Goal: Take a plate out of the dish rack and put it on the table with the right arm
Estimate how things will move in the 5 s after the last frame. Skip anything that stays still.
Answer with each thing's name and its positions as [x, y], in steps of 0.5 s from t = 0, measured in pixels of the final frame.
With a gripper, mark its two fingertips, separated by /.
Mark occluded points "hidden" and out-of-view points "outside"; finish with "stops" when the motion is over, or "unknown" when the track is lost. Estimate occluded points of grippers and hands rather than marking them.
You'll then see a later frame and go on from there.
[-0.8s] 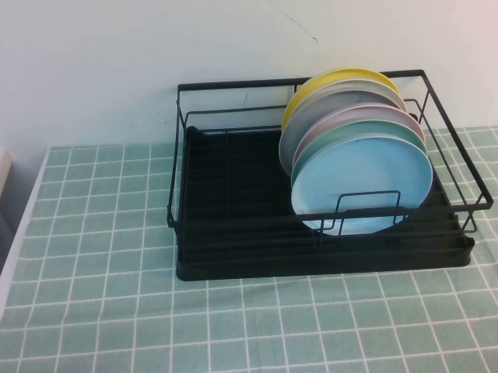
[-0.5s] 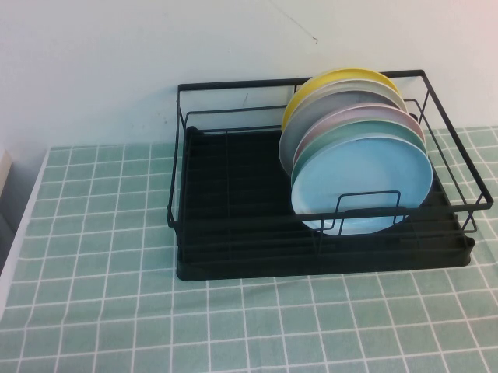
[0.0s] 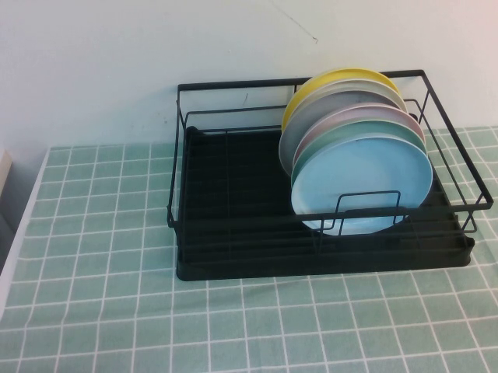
light blue plate: [362, 184] [362, 184] [362, 184] [362, 184] [362, 184] [362, 184] [362, 184] [361, 184] [360, 180] [355, 148] [388, 100]
robot's right gripper: outside outside outside outside outside outside [432, 157]/[437, 143] [398, 160]/[407, 135] [399, 141]/[400, 136] [405, 112]/[407, 108] outside

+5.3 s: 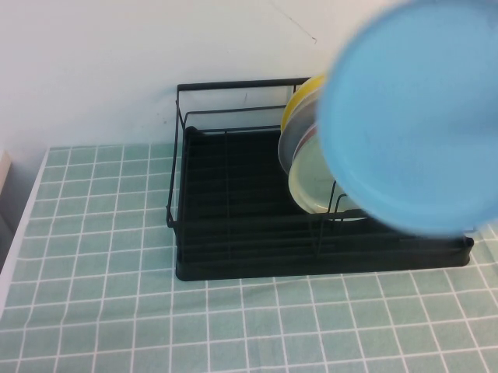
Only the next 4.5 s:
light blue plate: [437, 115] [419, 314] [394, 329] [385, 340] stops
robot's right gripper: outside [496, 297]/outside [458, 326]/[463, 324] [478, 298]/outside outside outside outside outside outside outside

